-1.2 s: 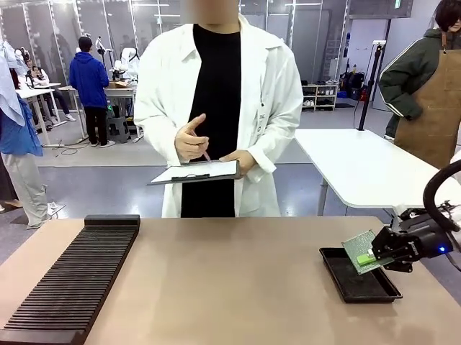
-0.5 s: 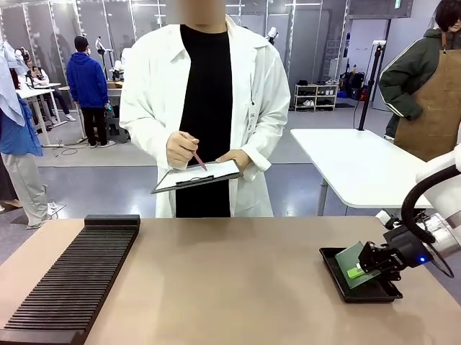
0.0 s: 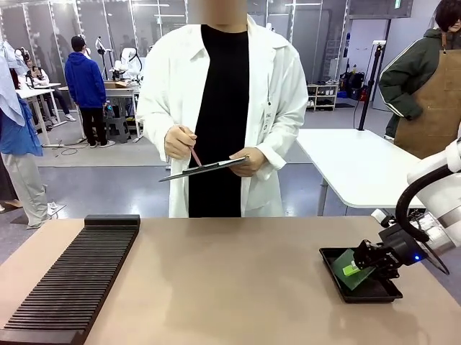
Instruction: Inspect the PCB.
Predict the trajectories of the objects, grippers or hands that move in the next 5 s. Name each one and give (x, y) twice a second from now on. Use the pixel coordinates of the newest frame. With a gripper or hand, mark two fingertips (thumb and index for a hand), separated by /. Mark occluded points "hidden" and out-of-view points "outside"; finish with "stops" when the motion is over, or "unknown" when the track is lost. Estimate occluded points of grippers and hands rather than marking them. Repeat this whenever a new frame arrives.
black robot gripper: (345, 272)/(349, 275) (342, 260)/(365, 276) (351, 245)/(375, 261) (355, 239)/(379, 255) (355, 239)/(379, 255) (361, 228)/(382, 248) (398, 209)/(411, 240) (447, 198)/(452, 237) outside outside outside
hand on the left: (195, 137)/(194, 143) (212, 134)/(210, 140) (228, 129)/(226, 136) (233, 133)/(230, 139) (204, 133)/(207, 139) (176, 130)/(182, 137) (160, 124)/(170, 130) (167, 105)/(179, 113) (193, 98)/(202, 107) (205, 101)/(211, 108) (205, 102)/(207, 108)
hand on the right: (230, 157)/(229, 167) (247, 156)/(246, 168) (256, 158)/(254, 170) (259, 159)/(260, 173) (253, 161)/(259, 175) (246, 160)/(254, 174) (245, 154)/(249, 168) (251, 148)/(247, 160) (264, 145)/(253, 153) (267, 143)/(253, 150) (259, 143)/(245, 151)

